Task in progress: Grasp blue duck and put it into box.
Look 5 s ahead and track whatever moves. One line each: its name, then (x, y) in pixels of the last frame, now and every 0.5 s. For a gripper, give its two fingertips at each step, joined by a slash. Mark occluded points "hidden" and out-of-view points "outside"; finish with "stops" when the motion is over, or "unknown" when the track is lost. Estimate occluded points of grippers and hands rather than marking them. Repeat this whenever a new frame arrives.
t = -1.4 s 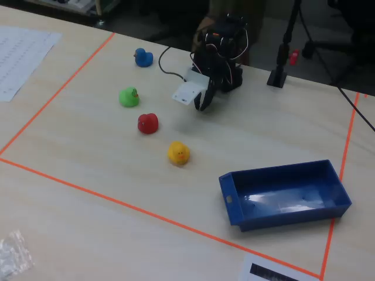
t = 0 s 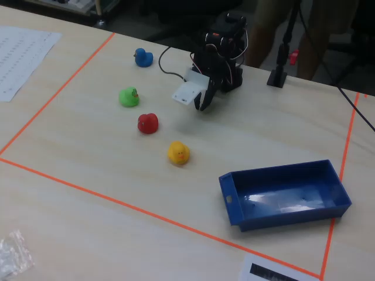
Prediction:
black robot gripper: (197, 109)/(202, 111) (197, 109)/(200, 110) (195, 108)/(199, 110) (157, 74)/(161, 82) (127, 46)/(131, 61) (125, 41)/(129, 58) (126, 40)/(130, 58) (132, 47)/(136, 62) (137, 54)/(142, 66) (138, 57)/(143, 66) (138, 55)/(141, 61)

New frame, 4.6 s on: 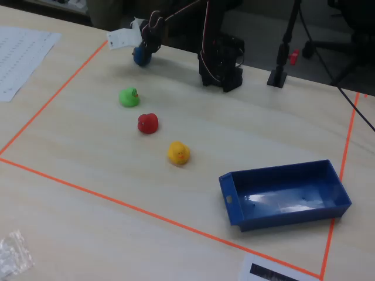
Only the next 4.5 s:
blue rubber duck: (142, 56) (146, 54) (164, 70) (240, 107) (294, 153) (308, 186) (310, 193) stops
black robot gripper: (137, 57)/(142, 66) (138, 55)/(141, 60) (154, 70)/(158, 76) (230, 113)/(237, 117) (285, 159)/(297, 161) (299, 170)/(317, 171) (277, 132)/(285, 132) (228, 96)/(234, 96) (212, 108)/(217, 108) (202, 111)/(206, 112)

